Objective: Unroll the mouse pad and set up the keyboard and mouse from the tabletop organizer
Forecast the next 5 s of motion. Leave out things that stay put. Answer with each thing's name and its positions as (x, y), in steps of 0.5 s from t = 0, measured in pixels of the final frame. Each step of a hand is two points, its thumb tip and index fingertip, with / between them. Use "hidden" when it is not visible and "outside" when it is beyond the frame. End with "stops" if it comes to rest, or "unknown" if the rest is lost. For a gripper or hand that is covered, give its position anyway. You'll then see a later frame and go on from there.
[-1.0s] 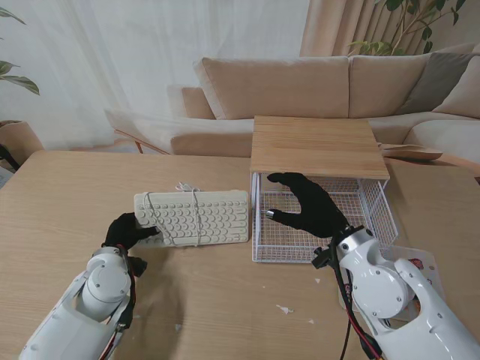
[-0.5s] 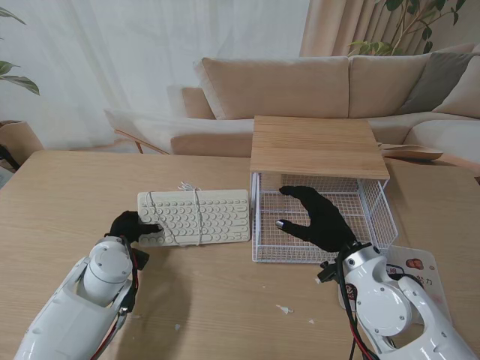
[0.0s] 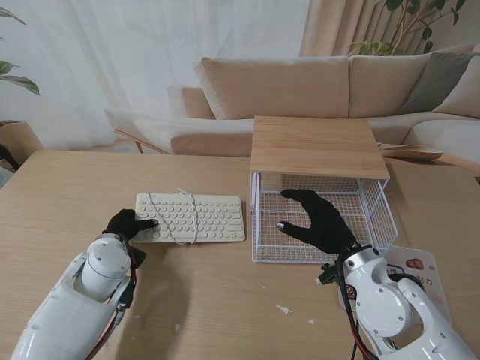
white wire mesh drawer: (319, 219) (319, 219) (319, 219) (319, 219) (319, 219) (319, 219) (318, 215) (316, 202) (314, 189) (313, 181) (312, 180)
left hand: (156, 223)/(145, 216) (151, 223)/(137, 214) (154, 207)/(135, 191) (175, 207)/(163, 175) (188, 223)/(180, 190) (192, 226)/(185, 194) stops
right hand: (277, 225)/(281, 193) (278, 224)/(282, 193) (279, 223)/(283, 193) (280, 223)/(283, 192) (286, 258)/(285, 232) (291, 284)/(290, 262) (294, 279)/(294, 260) (291, 261)/(290, 244) (288, 242)/(288, 225) (287, 229)/(287, 212) (286, 225)/(287, 202)

